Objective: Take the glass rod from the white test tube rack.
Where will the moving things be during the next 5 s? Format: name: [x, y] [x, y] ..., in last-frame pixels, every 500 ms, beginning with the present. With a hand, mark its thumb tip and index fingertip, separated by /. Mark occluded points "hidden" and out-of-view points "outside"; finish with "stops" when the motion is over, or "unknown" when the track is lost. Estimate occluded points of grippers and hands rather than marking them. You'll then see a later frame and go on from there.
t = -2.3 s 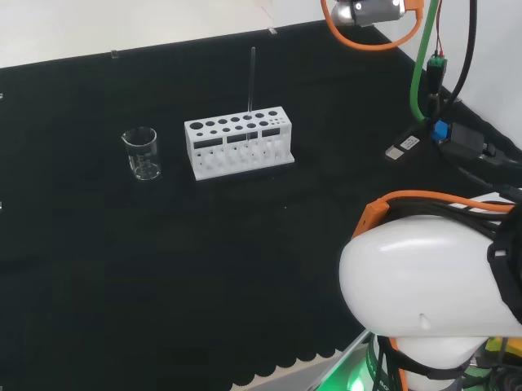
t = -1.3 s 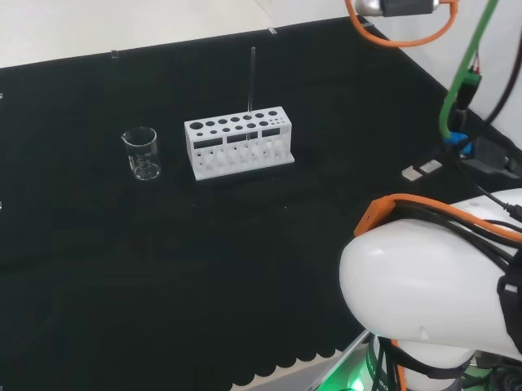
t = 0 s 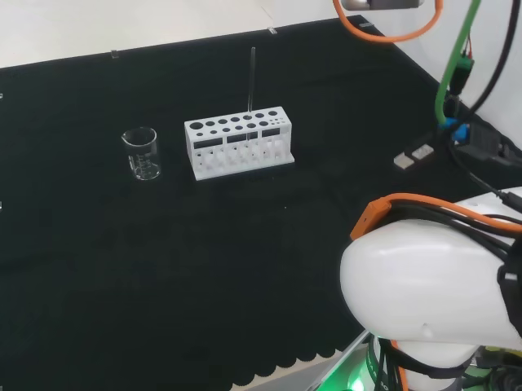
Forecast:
five-fingered robot hand: outside outside outside outside outside outside outside [227, 15]/[235, 0] [228, 23]/[236, 7] [230, 37]/[237, 22] [231, 46]/[237, 32]

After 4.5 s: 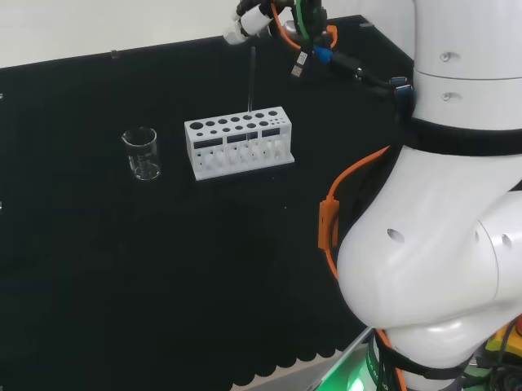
five-fingered robot hand: [230, 37]/[237, 22] [231, 46]/[237, 32] [231, 54]/[237, 41] [234, 59]/[238, 47] [236, 62]/[238, 52] [237, 62]/[238, 52] [242, 63]/[242, 53] [247, 64]/[247, 55] [252, 68]/[252, 60] [253, 65]/[250, 60] [254, 60]/[248, 56]

